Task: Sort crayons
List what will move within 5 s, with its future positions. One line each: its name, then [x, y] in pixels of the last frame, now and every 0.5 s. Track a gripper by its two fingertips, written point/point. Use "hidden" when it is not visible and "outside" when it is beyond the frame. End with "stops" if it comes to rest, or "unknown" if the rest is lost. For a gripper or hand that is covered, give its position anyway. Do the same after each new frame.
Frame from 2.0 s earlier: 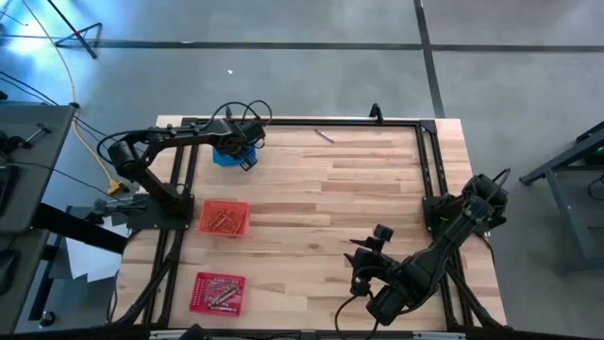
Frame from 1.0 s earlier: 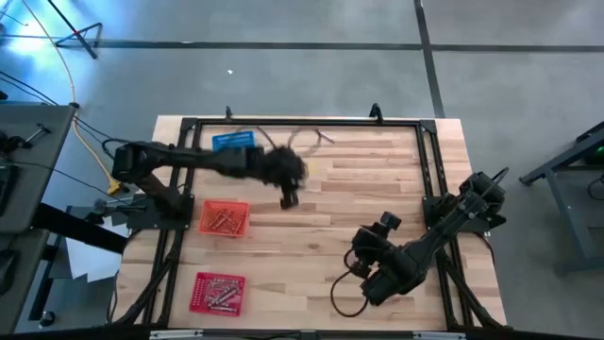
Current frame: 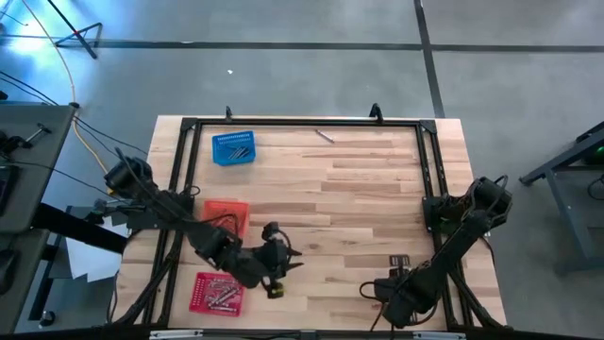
orange crayon: hidden hidden hidden hidden hidden hidden [352, 242] [348, 235] [346, 237] [341, 244] [337, 244]
robot's left gripper: [303, 254]/[304, 261] [306, 262]/[307, 269] [308, 262]/[309, 269] [308, 261]/[309, 269] [307, 262]/[308, 269] [306, 260]/[307, 267] [308, 230]/[311, 237] [333, 244]/[333, 252] [335, 248]/[335, 257] [338, 238]/[338, 247] [339, 238]/[339, 248]
robot's right gripper: [395, 295]/[394, 283] [394, 298]/[391, 286] [396, 292]/[394, 281] [391, 289]/[391, 284] [384, 283]/[384, 283] [359, 256]/[359, 256] [353, 242]/[353, 242] [349, 236]/[349, 236] [347, 238]/[347, 238] [343, 245]/[343, 245] [342, 245]/[342, 245]

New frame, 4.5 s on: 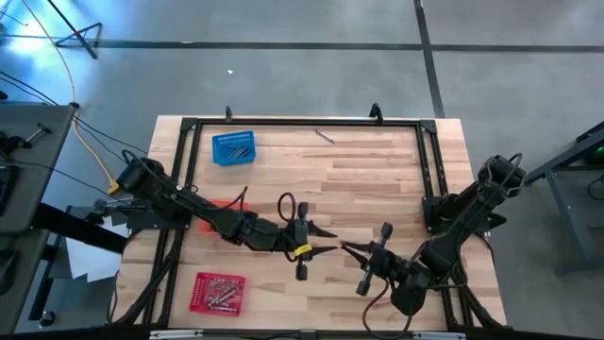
orange crayon: [341, 244] [337, 244] [334, 244] [330, 245] [326, 231] [322, 221] hidden hidden hidden hidden [223, 217]
robot's left gripper: [338, 238]/[338, 247] [339, 238]/[339, 248] [340, 239]/[340, 249] [339, 245]/[339, 245] [339, 245]/[339, 245] [313, 211]/[313, 211] [239, 209]/[239, 210] [222, 207]/[223, 207] [229, 208]/[232, 213] [286, 213]/[289, 219] [288, 249]/[289, 256]
robot's right gripper: [343, 245]/[343, 245] [342, 245]/[342, 245] [333, 247]/[333, 247] [330, 246]/[330, 246] [329, 249]/[332, 241] [343, 266]/[346, 249] [357, 261]/[361, 249] [353, 254]/[357, 242] [353, 253]/[357, 241] [362, 213]/[368, 203] [332, 164]/[338, 156]

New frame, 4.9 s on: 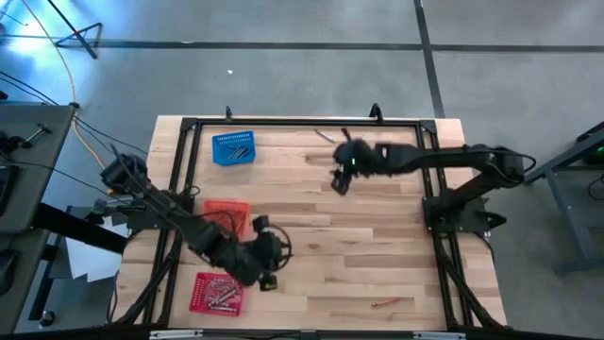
pale purple crayon: [325, 136] hidden hidden hidden hidden hidden hidden hidden [300, 220] [293, 230] [290, 226]
robot's left gripper: [292, 246]/[293, 253] [277, 233]/[279, 240] [277, 219]/[280, 225] [277, 218]/[279, 224] [274, 217]/[277, 223] [260, 216]/[263, 221] [243, 210]/[247, 214] [261, 204]/[265, 209] [269, 222]/[273, 228] [266, 230]/[270, 236] [270, 234]/[274, 240]
robot's right gripper: [331, 174]/[335, 165] [330, 147]/[336, 141] [322, 139]/[326, 132] [323, 140]/[326, 134] [324, 140]/[325, 140] [326, 133]/[326, 133] [320, 176]/[320, 176] [315, 208]/[315, 208] [304, 221]/[304, 221] [288, 240]/[288, 240] [290, 227]/[290, 227]

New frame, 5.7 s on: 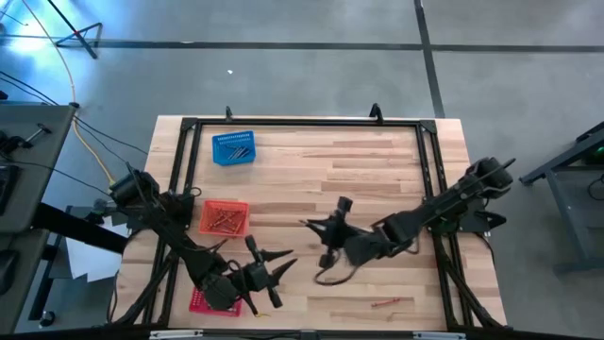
pale purple crayon: [306, 222] [313, 223] [318, 230] [321, 239] [321, 242] [322, 245] [323, 246] [323, 246] [312, 247] [295, 251] hidden
robot's left gripper: [294, 252]/[297, 258] [311, 250]/[313, 257] [314, 243]/[317, 252] [315, 236]/[319, 249] [323, 234]/[326, 247] [327, 244]/[328, 253] [329, 247]/[329, 247] [329, 247]/[329, 247] [323, 235]/[323, 236] [287, 255]/[287, 256] [224, 287]/[224, 287]
robot's right gripper: [306, 222]/[306, 221] [314, 224]/[314, 222] [319, 231]/[319, 229] [321, 239]/[321, 238] [321, 244]/[321, 242] [321, 246]/[321, 244] [321, 248]/[321, 247] [321, 250]/[321, 243] [325, 252]/[325, 241] [340, 247]/[340, 236] [342, 251]/[342, 241]

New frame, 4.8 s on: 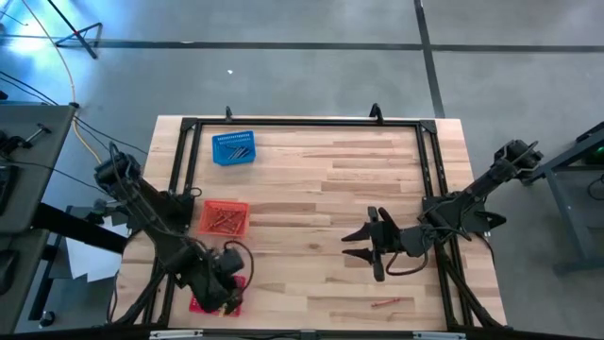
red crayon: [385, 302] [385, 302] [385, 302] [385, 302] [385, 302] [385, 302] [385, 302] hidden hidden hidden [353, 255]
robot's left gripper: [240, 284]/[240, 285] [215, 291]/[216, 293] [214, 289]/[217, 293] [204, 279]/[208, 283] [209, 277]/[213, 282] [265, 267]/[267, 273] [292, 260]/[293, 267] [292, 256]/[293, 263] [292, 257]/[293, 264] [289, 263]/[289, 270] [275, 267]/[276, 274]
robot's right gripper: [342, 250]/[341, 240] [342, 251]/[342, 241] [342, 251]/[342, 241] [342, 251]/[342, 241] [342, 251]/[342, 241] [349, 249]/[350, 240] [383, 292]/[386, 286] [385, 305]/[387, 297] [382, 297]/[384, 289] [378, 284]/[379, 284] [354, 255]/[354, 255]

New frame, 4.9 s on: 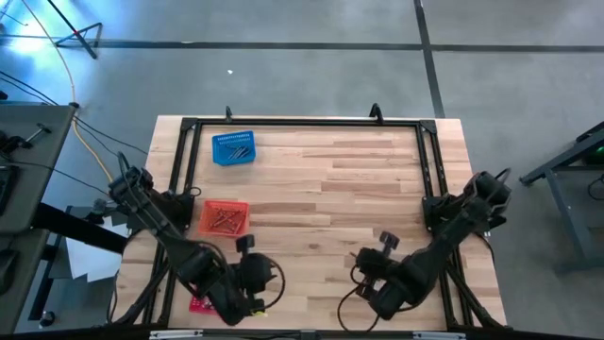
red crayon: [354, 256] [348, 250] [345, 247] [347, 249] [347, 249] [347, 250] [346, 250] stops
robot's left gripper: [276, 267]/[277, 274] [283, 255]/[286, 261] [304, 227]/[308, 233] [328, 244]/[330, 251] [337, 244]/[339, 252] [341, 244]/[344, 255] [348, 246]/[350, 258] [350, 250]/[351, 261] [352, 255]/[352, 256] stops
robot's right gripper: [361, 259]/[361, 258] [347, 251]/[347, 251] [346, 247]/[346, 247] [348, 249]/[348, 249] [349, 250]/[349, 249] [349, 250]/[349, 250] [348, 249]/[348, 249] [346, 251]/[346, 251] [346, 251]/[346, 251] [345, 252]/[346, 250] [343, 261]/[347, 251]

